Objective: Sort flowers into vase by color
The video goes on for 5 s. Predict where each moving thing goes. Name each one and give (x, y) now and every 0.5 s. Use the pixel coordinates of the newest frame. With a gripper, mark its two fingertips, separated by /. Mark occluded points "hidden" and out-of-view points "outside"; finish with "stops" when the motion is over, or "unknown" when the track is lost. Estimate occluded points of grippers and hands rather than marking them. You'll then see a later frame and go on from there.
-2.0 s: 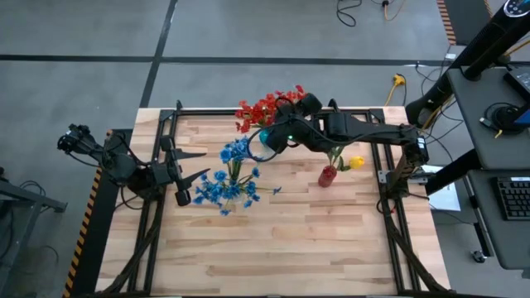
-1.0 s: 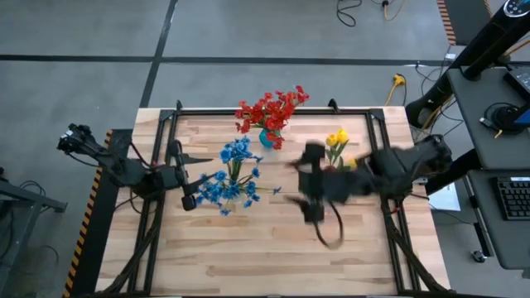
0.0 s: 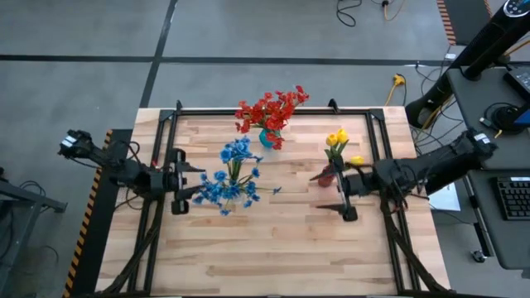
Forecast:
red vase: (327, 176) (328, 177) (329, 178) (329, 178) (326, 175) (319, 179) (314, 181) (312, 180) stops
yellow tulip bunch: (340, 153) (342, 154) (344, 155) (345, 155) (348, 151) (350, 162) (349, 167) (343, 164) (341, 162) (341, 162) (337, 160)
robot's left gripper: (204, 174)/(205, 186) (194, 175)/(192, 187) (193, 181)/(190, 192) (202, 174)/(202, 184) (205, 178)/(205, 188) stops
robot's right gripper: (315, 207)/(309, 182) (325, 200)/(317, 178) (338, 198)/(330, 175) (338, 198)/(330, 176) (336, 198)/(330, 176) (343, 206)/(332, 185) (340, 205)/(329, 183) (329, 201)/(320, 180) stops

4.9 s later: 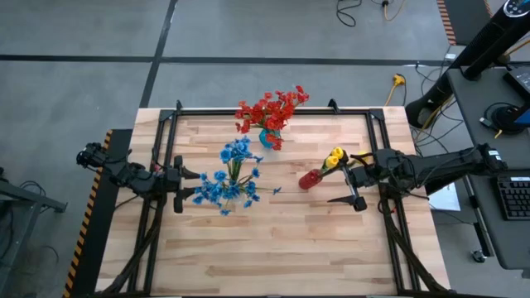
yellow tulip bunch: (340, 161) (327, 159) (323, 152) stops
robot's right gripper: (326, 200)/(318, 177) (318, 201)/(310, 179) (317, 199)/(308, 177) (317, 198)/(308, 175) (318, 198)/(310, 174) (318, 197)/(309, 173) (323, 202)/(312, 179) (331, 200)/(319, 176) (379, 229)/(356, 212) (357, 229)/(341, 209) (337, 218)/(328, 197)

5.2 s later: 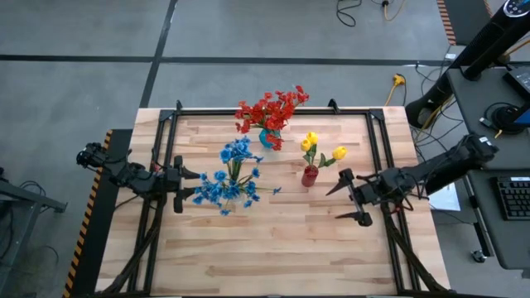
robot's right gripper: (335, 218)/(326, 196) (331, 210)/(324, 189) (330, 211)/(323, 191) (330, 201)/(326, 182) (335, 189)/(334, 169) stops

